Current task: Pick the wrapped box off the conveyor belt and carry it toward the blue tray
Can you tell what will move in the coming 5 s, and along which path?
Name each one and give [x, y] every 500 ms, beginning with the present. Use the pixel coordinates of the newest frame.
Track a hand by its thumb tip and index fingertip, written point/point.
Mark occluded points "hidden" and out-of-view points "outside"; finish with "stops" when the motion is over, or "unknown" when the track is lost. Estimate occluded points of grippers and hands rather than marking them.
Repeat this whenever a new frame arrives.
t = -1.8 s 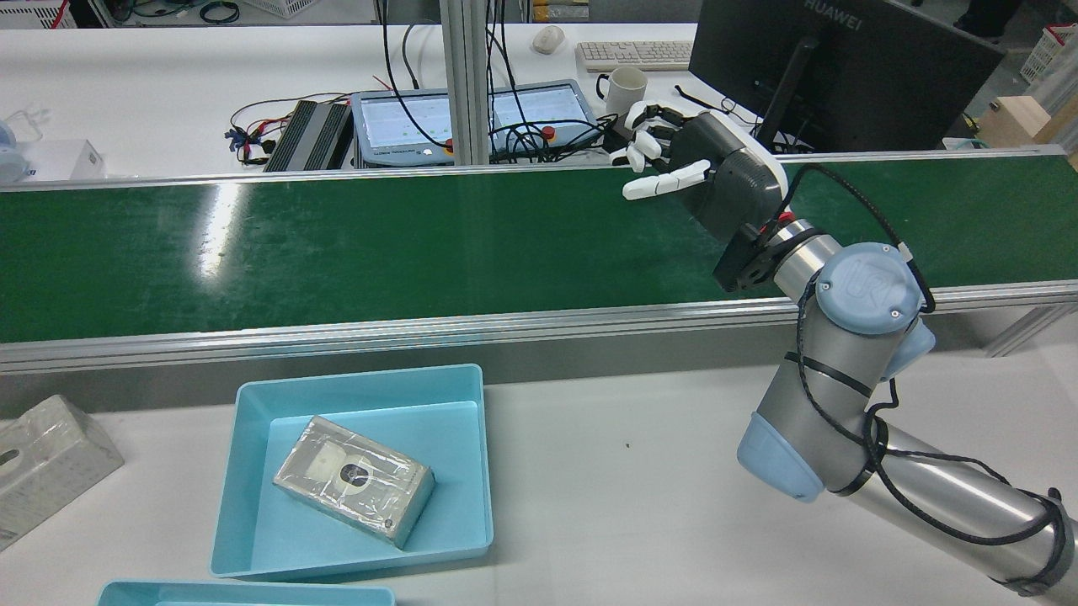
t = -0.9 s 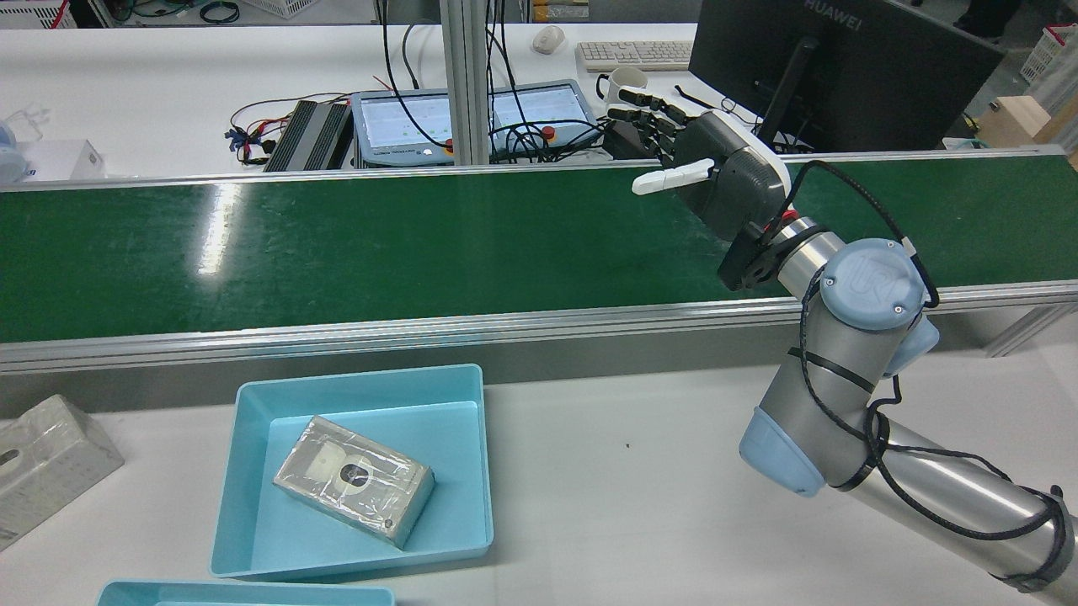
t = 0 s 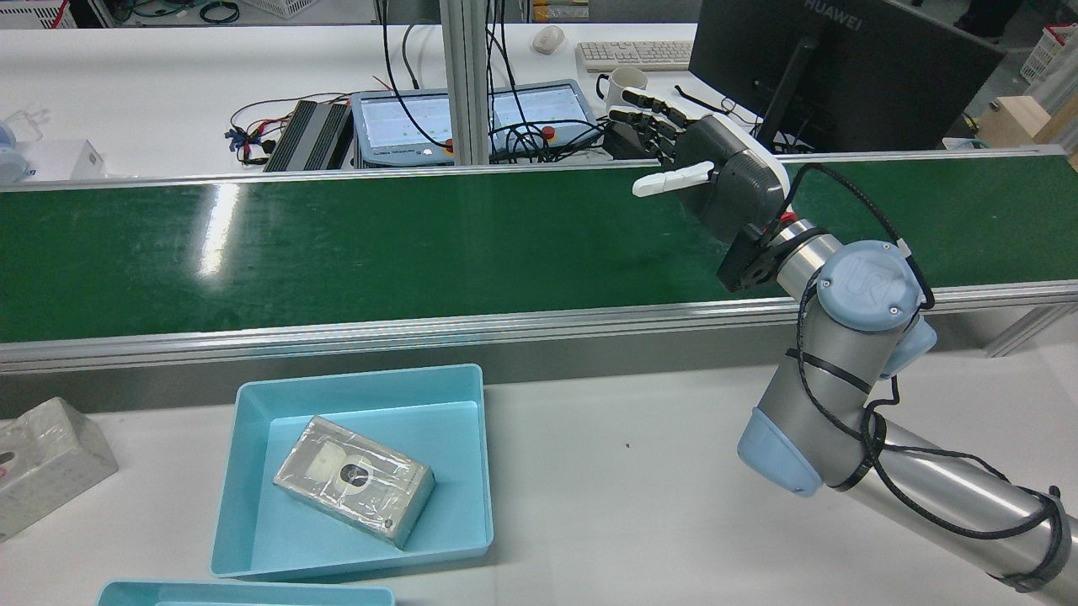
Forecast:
white plastic-wrapped box: [24, 473] hidden hidden hidden [0, 219] [3, 217] [20, 215] [49, 214] [78, 210] [105, 209] [140, 208]
five-fingered robot hand: [635, 189]/[623, 94] [621, 200]/[607, 107] [613, 204]/[599, 112] [614, 197]/[601, 105] [615, 190]/[604, 99] [616, 186]/[605, 96] [617, 184]/[605, 97] [613, 180]/[605, 98] [610, 183]/[608, 89] [592, 185]/[587, 93] [576, 180]/[564, 97]

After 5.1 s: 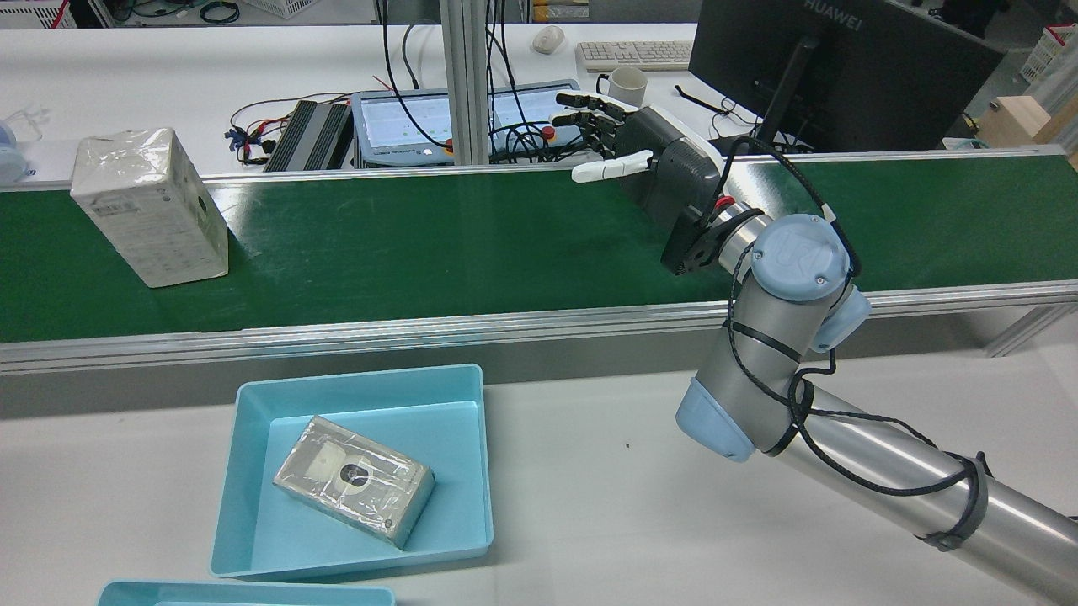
white plastic-wrapped box: [153, 207] [182, 205] [219, 204] [256, 203] [292, 202] [327, 200] [363, 199] [384, 199] [409, 197] [455, 198] [466, 201]
five-fingered robot hand: [574, 173]/[558, 98] [561, 187]/[554, 104] [558, 195]/[544, 104] [554, 201]/[537, 113] [548, 206]/[527, 119] [537, 213]/[513, 123] [526, 220]/[500, 127] [519, 224]/[492, 130] [494, 225]/[471, 127] [460, 238]/[454, 144] [463, 247]/[454, 164]

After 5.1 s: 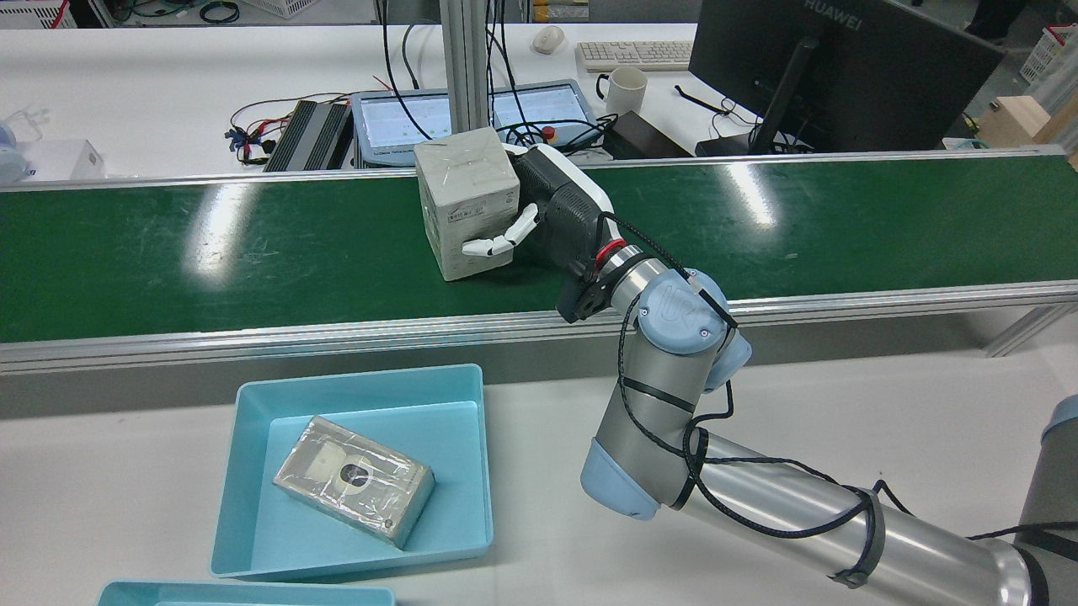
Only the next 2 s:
white plastic-wrapped box: [467, 202] [427, 201] [380, 254] [372, 329] [374, 405]
five-fingered robot hand: [465, 249]/[455, 168] [424, 242]/[415, 154] [377, 295]/[369, 195] [369, 367]/[364, 248] [372, 441]/[371, 302]

